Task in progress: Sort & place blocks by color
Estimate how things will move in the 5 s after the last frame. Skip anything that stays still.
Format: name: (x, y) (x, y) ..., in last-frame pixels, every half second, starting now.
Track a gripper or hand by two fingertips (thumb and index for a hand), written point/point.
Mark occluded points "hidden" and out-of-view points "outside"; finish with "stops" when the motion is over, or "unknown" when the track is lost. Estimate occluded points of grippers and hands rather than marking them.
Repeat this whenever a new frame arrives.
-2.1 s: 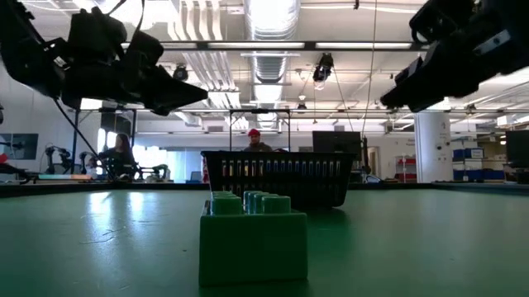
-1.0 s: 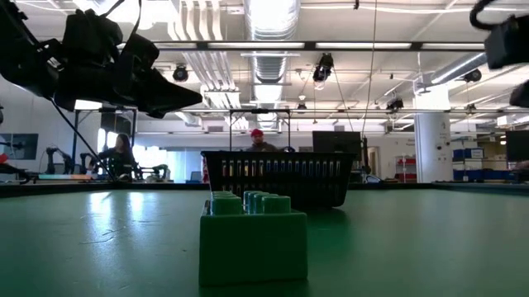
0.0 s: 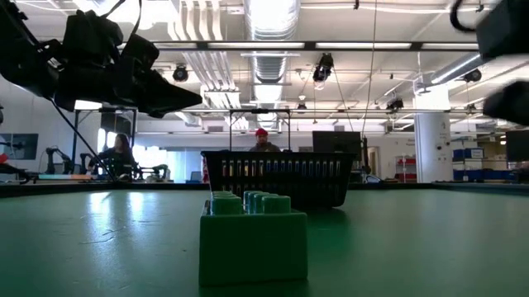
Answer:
green toy block: (253, 239) (253, 239) (253, 239) (253, 239) (253, 239) (253, 239) (253, 239) (253, 239) (254, 239) (257, 240) (258, 206)
robot's left gripper: (202, 99)/(201, 99) (202, 99)/(201, 98) (202, 104)/(201, 104) (202, 105)/(201, 105) (200, 112)/(200, 112) (191, 97)/(189, 96) (166, 35)/(163, 34) (224, 112)/(201, 108) (291, 160)/(208, 174) (287, 233)/(187, 257) (251, 166)/(209, 164)
robot's right gripper: outside (333, 54)/(322, 65) (238, 141)/(236, 144) (241, 133)/(237, 137) (320, 104)/(319, 104) (367, 117)/(366, 118) (422, 87)/(421, 87) (444, 75)/(444, 75) (446, 92)/(446, 92) stops

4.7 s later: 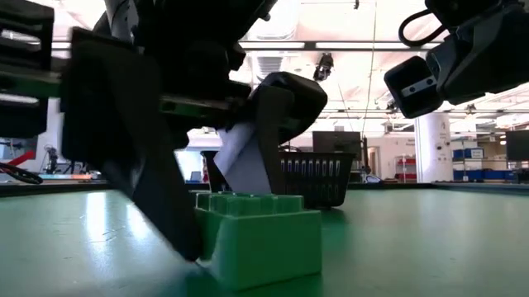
green toy block: (259, 240) (257, 183) (256, 125) (260, 108) (267, 134) hidden hidden hidden hidden hidden hidden
human hand: outside outside outside outside outside (49, 26)/(88, 67) (41, 17)/(89, 38) outside outside outside outside
robot's left gripper: (272, 233)/(199, 248) (249, 75)/(218, 66) (257, 60)/(254, 53) (258, 112)/(261, 109) (266, 151)/(271, 149) (266, 160)/(271, 159) (267, 144)/(273, 143) (265, 121)/(266, 121) (237, 103)/(237, 103) (211, 74)/(211, 74) (156, 95)/(152, 93)
robot's right gripper: (446, 92)/(446, 92) (447, 96)/(447, 96) (429, 90)/(429, 90) (426, 101)/(425, 101) (425, 105)/(425, 105) (425, 105)/(425, 105) (425, 104)/(425, 104) (427, 108)/(427, 108) (420, 108)/(420, 108) stops

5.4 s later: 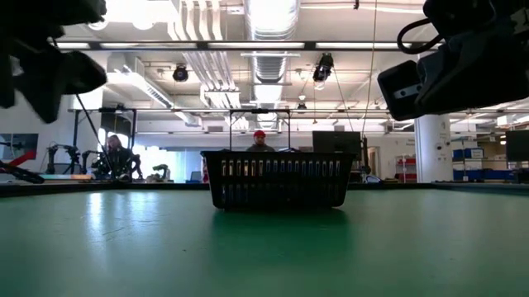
red toy block: hidden hidden hidden (2, 177) (219, 114) (266, 139) hidden hidden hidden hidden hidden
robot's left gripper: (54, 117)/(21, 105) outside outside outside (229, 115)/(231, 113) (264, 150)/(267, 149) (265, 125)/(269, 123) (243, 90)/(243, 90) (194, 78)/(194, 78) (163, 76)/(163, 76) (149, 75)/(149, 75)
robot's right gripper: (422, 107)/(422, 107) (423, 109)/(423, 109) (423, 109)/(423, 109) (422, 109)/(422, 109) (421, 107)/(421, 107) (422, 107)/(422, 107) (420, 106)/(420, 106) (410, 56)/(410, 56) (407, 62)/(407, 62) (425, 57)/(425, 57) (427, 62)/(427, 62)

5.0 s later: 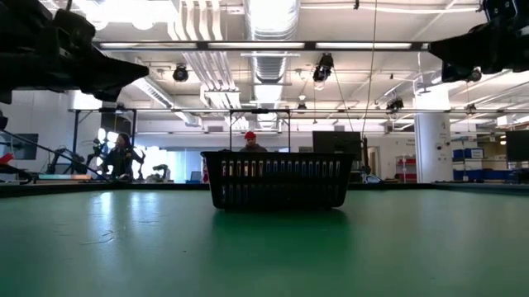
robot's right gripper: (427, 62)/(427, 62) (422, 65)/(422, 65) (415, 77)/(415, 77) (411, 83)/(411, 83) (407, 92)/(407, 92) stops

